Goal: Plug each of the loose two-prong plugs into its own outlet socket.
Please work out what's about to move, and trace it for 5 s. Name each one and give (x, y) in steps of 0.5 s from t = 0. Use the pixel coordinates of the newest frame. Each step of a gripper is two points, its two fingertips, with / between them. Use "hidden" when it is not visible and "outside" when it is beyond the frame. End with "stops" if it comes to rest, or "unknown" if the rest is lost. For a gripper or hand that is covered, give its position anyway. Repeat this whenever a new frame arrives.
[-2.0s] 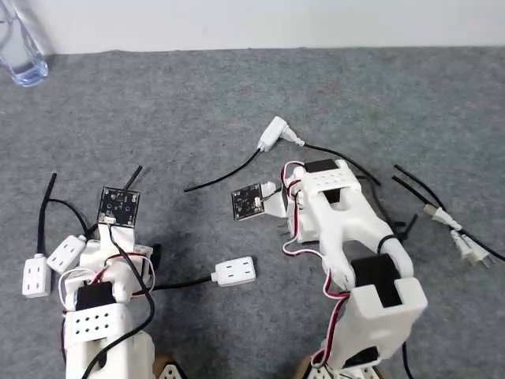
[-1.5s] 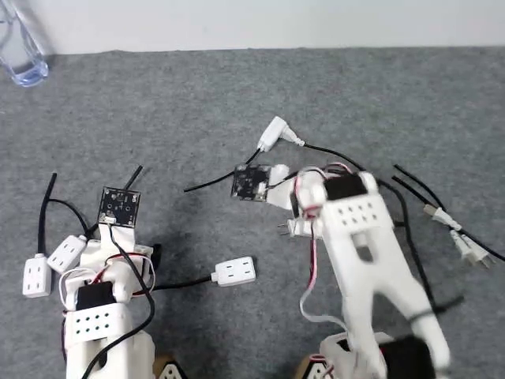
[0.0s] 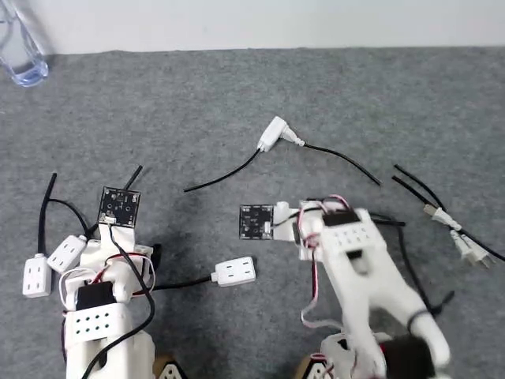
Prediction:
left gripper: (142, 249)/(158, 245) (142, 249)/(158, 245) (142, 249)/(158, 245) (142, 249)/(158, 245) (142, 249)/(158, 245) (142, 249)/(158, 245) (142, 249)/(158, 245) (142, 249)/(158, 245) (142, 249)/(158, 245) (142, 249)/(158, 245) (153, 238)/(178, 234)
right gripper: (309, 249)/(312, 214) (305, 242)/(303, 216) (304, 241)/(301, 217) (302, 240)/(299, 219) (301, 240)/(299, 220) (303, 240)/(301, 221) (304, 239)/(301, 222) (303, 238)/(301, 222) (302, 239)/(299, 223) (301, 239)/(298, 224) (295, 237)/(298, 224)

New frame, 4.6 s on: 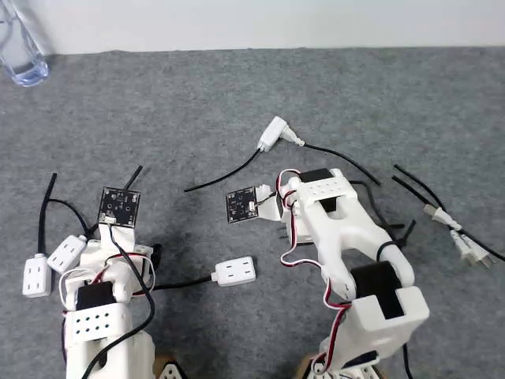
white two-prong plug with black cord: (317, 229) hidden hidden hidden (289, 249) (285, 247) hidden (270, 257) (267, 252) hidden (285, 244)
left gripper: (142, 249)/(158, 245) (156, 236)/(183, 231) (171, 226)/(206, 221) (188, 221)/(225, 215) (203, 218)/(241, 210) (203, 218)/(241, 211) (200, 221)/(236, 218) (200, 221)/(236, 218) (199, 220)/(234, 215) (198, 217)/(233, 212) (189, 219)/(224, 209)
right gripper: (301, 238)/(298, 224) (294, 237)/(298, 224) (287, 238)/(295, 225) (281, 243)/(289, 230) (275, 246)/(282, 233) (270, 244)/(278, 231) (259, 253)/(267, 240) (257, 250)/(267, 238) (255, 246)/(264, 234) (253, 242)/(263, 231) (263, 240)/(272, 227)

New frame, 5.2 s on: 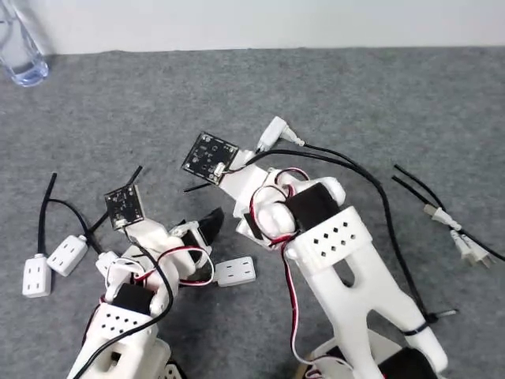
white two-prong plug with black cord: (285, 244) (290, 244) hidden hidden hidden hidden (328, 246) (323, 251) (318, 254) (317, 253) hidden
left gripper: (185, 220)/(221, 208) (159, 211)/(189, 194) (167, 212)/(199, 197) (170, 212)/(204, 198) (170, 212)/(204, 198) (170, 212)/(204, 198) (170, 212)/(204, 198) (170, 208)/(205, 196) stops
right gripper: (267, 238)/(276, 226) (273, 240)/(282, 227) (304, 249)/(311, 236) (310, 263)/(315, 249) (310, 261)/(314, 247) (309, 253)/(313, 238) (318, 240)/(324, 222) (313, 248)/(318, 227) (310, 255)/(314, 230) (312, 255)/(316, 229) (304, 265)/(304, 239)

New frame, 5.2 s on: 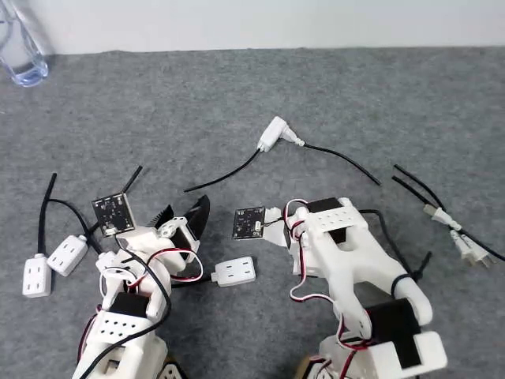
white two-prong plug with black cord: hidden (320, 255) (318, 252) (317, 249) hidden hidden hidden (289, 238) (293, 238) (299, 250) (280, 241)
left gripper: (170, 205)/(206, 195) (170, 205)/(206, 195) (172, 205)/(208, 196) (182, 207)/(219, 201) (205, 211)/(244, 218) (213, 208)/(252, 218) (215, 204)/(255, 213) (214, 201)/(255, 211) (191, 201)/(234, 196) (128, 221)/(156, 202) (72, 242)/(86, 224)
right gripper: (304, 267)/(303, 241) (305, 258)/(305, 242) (303, 255)/(304, 239) (301, 252)/(303, 237) (285, 253)/(290, 239) (274, 248)/(279, 234) (273, 240)/(279, 226) (272, 236)/(279, 222) (276, 235)/(282, 221) (280, 252)/(282, 238) (266, 251)/(262, 236)

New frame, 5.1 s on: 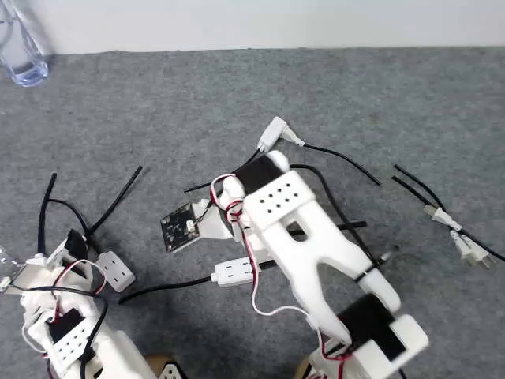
white two-prong plug with black cord: (275, 238) (272, 243) (269, 248) (267, 249) (274, 236) (280, 223) (270, 222) (271, 215) (274, 211) (276, 208) (275, 207)
left gripper: (62, 246)/(73, 229) (62, 246)/(73, 229) (62, 246)/(73, 229) (70, 243)/(83, 226) (112, 227)/(130, 210) (155, 211)/(177, 193) (197, 200)/(215, 189) (210, 198)/(230, 183) (211, 197)/(232, 180) stops
right gripper: (262, 249)/(257, 235) (259, 256)/(254, 242) (255, 263)/(250, 249) (254, 265)/(249, 250) (259, 245)/(257, 231) (264, 226)/(266, 211) (253, 221)/(259, 206) (255, 213)/(262, 199) (257, 208)/(265, 195) (259, 205)/(267, 191) (258, 203)/(266, 190)

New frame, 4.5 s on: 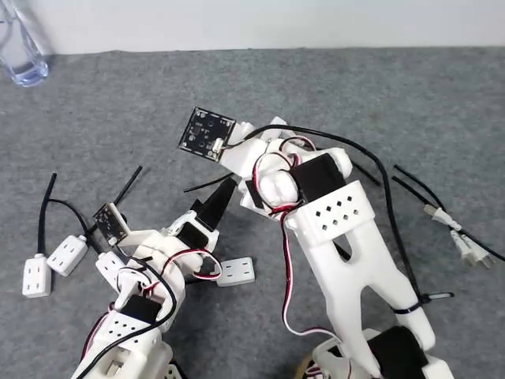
white two-prong plug with black cord: (276, 208) (275, 207) (275, 206) hidden hidden hidden hidden (255, 219) (256, 231) (257, 246) (258, 257)
left gripper: (211, 196)/(233, 178) (210, 195)/(232, 177) (209, 194)/(231, 176) (208, 195)/(229, 176) (207, 195)/(227, 176) (188, 191)/(205, 171) (130, 215)/(146, 197) (116, 242)/(135, 227) (116, 249)/(135, 234) stops
right gripper: (259, 205)/(267, 191) (258, 203)/(266, 190) (257, 202)/(266, 189) (256, 200)/(265, 187) (255, 198)/(265, 186) (255, 198)/(264, 185) (262, 210)/(266, 195) (245, 224)/(243, 209) (242, 241)/(239, 226) (244, 257)/(240, 242) (246, 270)/(241, 256)

